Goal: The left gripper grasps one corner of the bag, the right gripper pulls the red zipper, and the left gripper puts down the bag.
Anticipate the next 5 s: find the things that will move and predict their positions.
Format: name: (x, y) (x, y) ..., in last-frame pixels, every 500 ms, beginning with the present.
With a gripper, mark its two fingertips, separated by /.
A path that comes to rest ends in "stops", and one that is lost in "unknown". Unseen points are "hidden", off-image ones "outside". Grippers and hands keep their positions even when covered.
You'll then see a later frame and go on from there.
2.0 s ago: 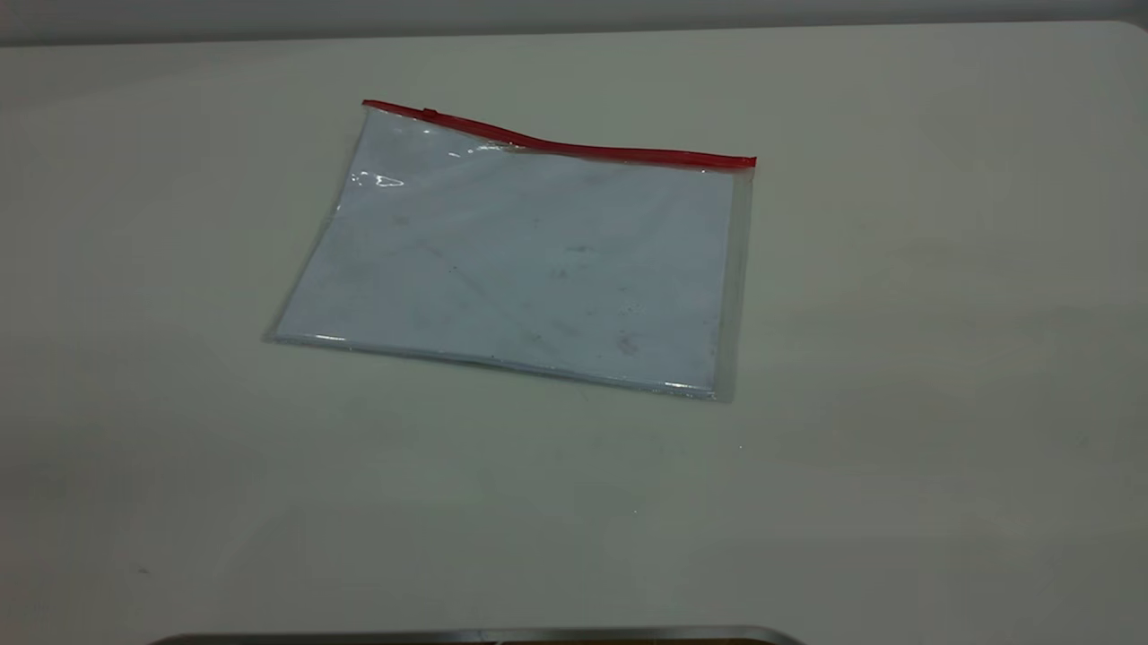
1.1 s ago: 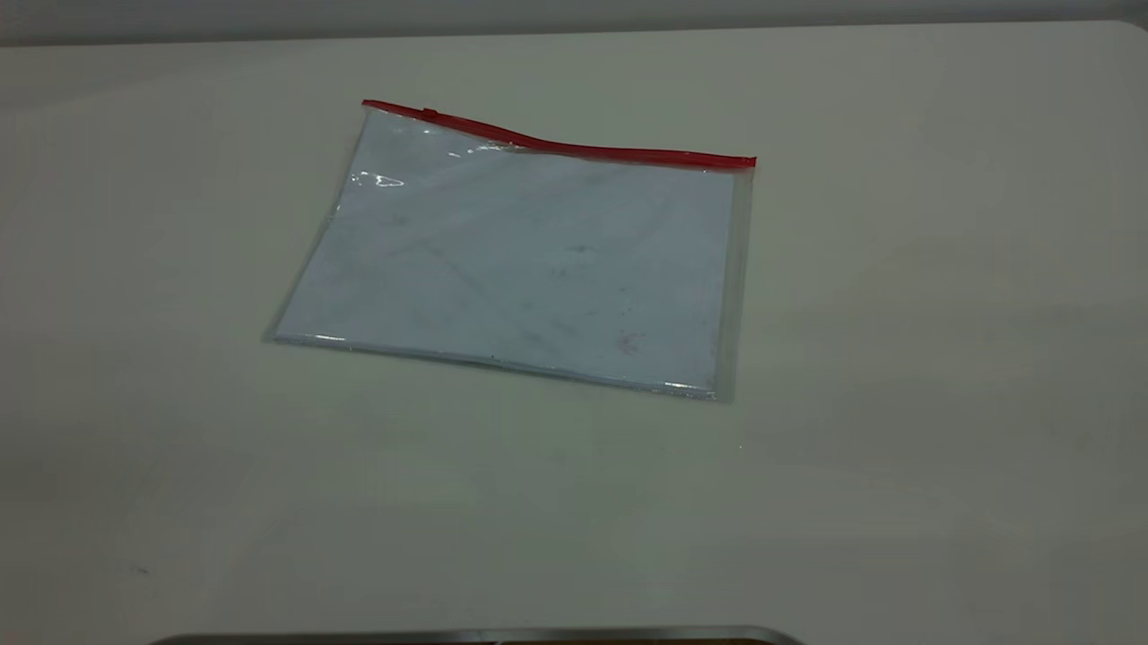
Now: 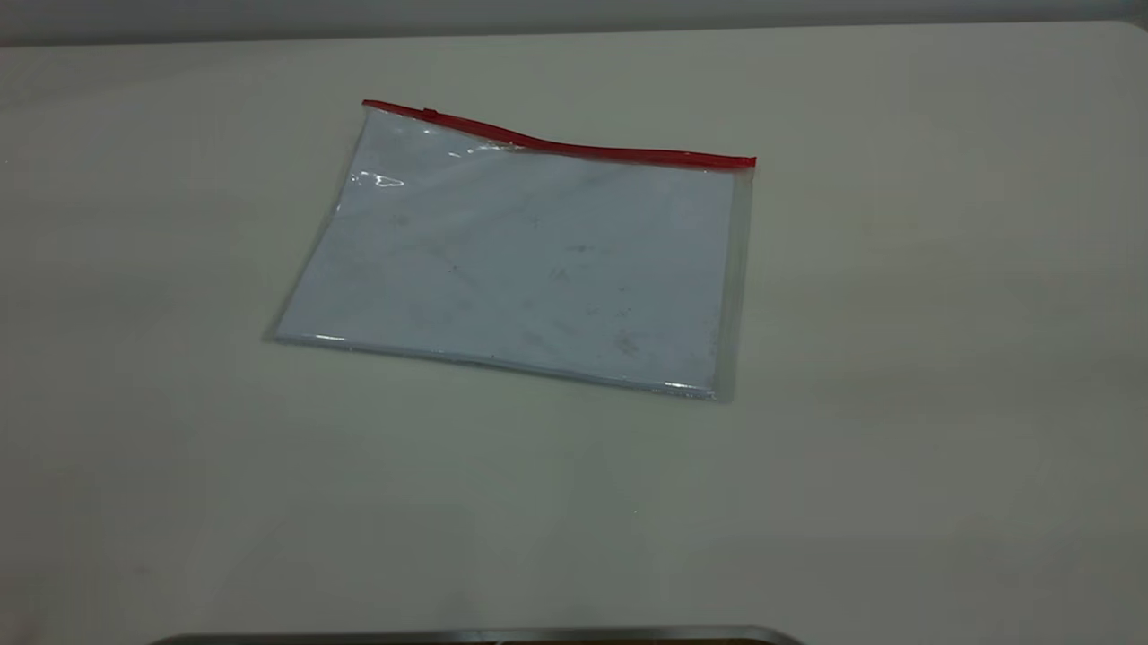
clear document bag with red zipper: (527, 256) (527, 256) (527, 256) (527, 256) (527, 256) (527, 256) (529, 255) (539, 251) (580, 256) (624, 325) (638, 340)
robot's left gripper: outside outside outside (239, 53)/(303, 40) (304, 121)/(355, 108) (349, 151)/(393, 140) (377, 149)/(411, 137) (414, 121)/(417, 121) (485, 89)/(484, 92) (558, 132)/(556, 137) (575, 142)/(573, 146)
robot's right gripper: outside outside outside outside outside outside outside outside (1058, 39)/(1136, 21) (833, 86)/(875, 65) (728, 144)/(766, 122)

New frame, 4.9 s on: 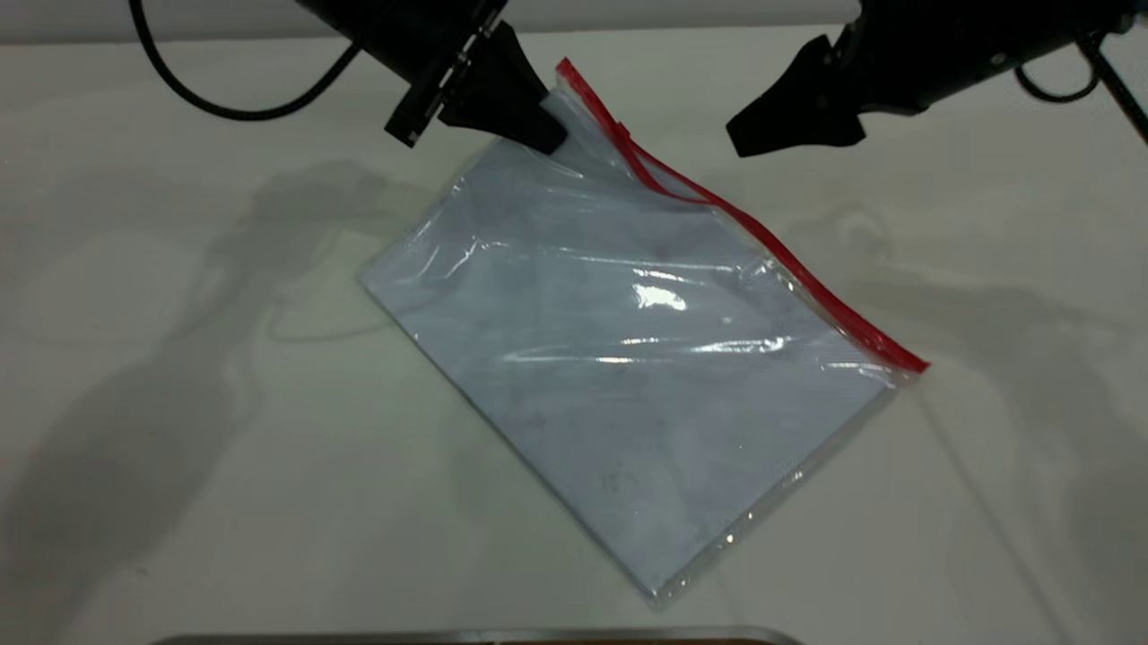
clear document bag with red zipper: (633, 337) (664, 356) (687, 358) (694, 348) (700, 339) (704, 335) (705, 334) (692, 324) (661, 298) (644, 283) (640, 285)
robot's left gripper: (569, 140)/(567, 144) (610, 145)/(608, 150) (637, 138)/(635, 143) (646, 124)/(644, 129) (653, 113)/(651, 118) (654, 110)/(653, 115) (655, 110)/(653, 115) (642, 103)/(641, 108) (603, 87)/(602, 91) (576, 74)/(575, 78) (573, 73)/(572, 77)
robot's right gripper: (736, 141)/(774, 117) (695, 134)/(732, 119) (673, 135)/(708, 119) (676, 133)/(705, 120) (684, 121)/(697, 116) (682, 116)/(697, 111) (689, 114)/(692, 113) (710, 145)/(712, 144) (755, 184)/(757, 183) (800, 224)/(802, 222) (865, 305)/(868, 303)

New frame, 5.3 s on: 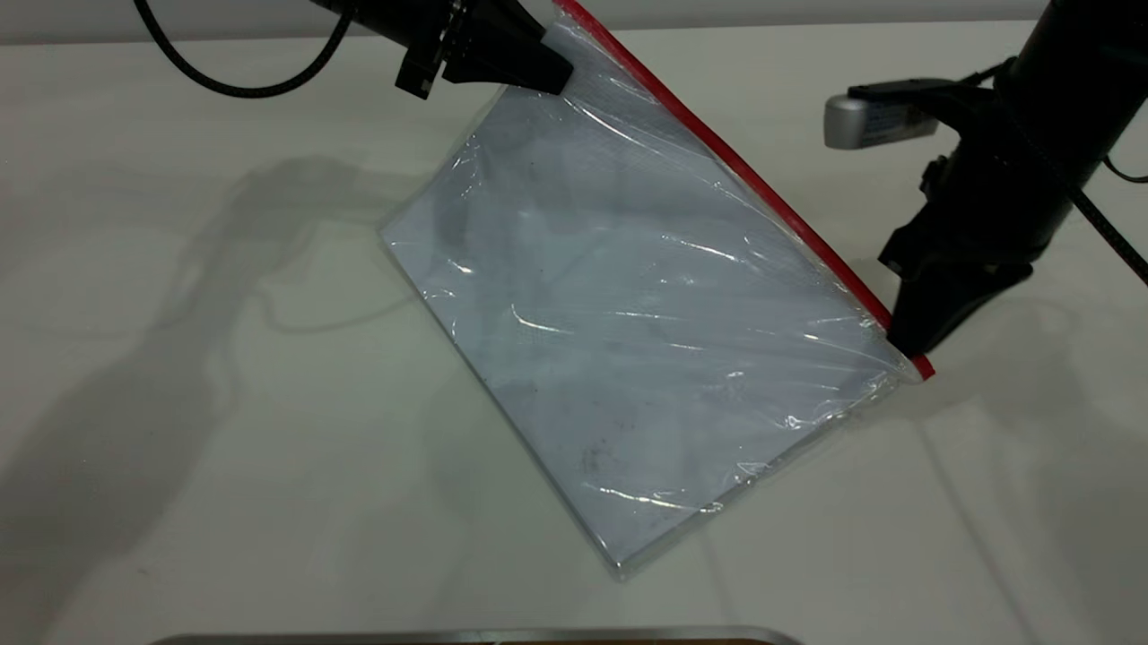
clear document bag with red zipper: (639, 287) (633, 281) (627, 324) stops
robot's left gripper: (573, 73)/(572, 77) (573, 70)/(571, 75) (565, 38)/(565, 72) outside outside outside outside outside outside outside outside
robot's right gripper: (909, 349)/(912, 348) (921, 369)/(929, 366) (897, 358)/(945, 337) (846, 97)/(897, 75) outside outside outside outside outside stops

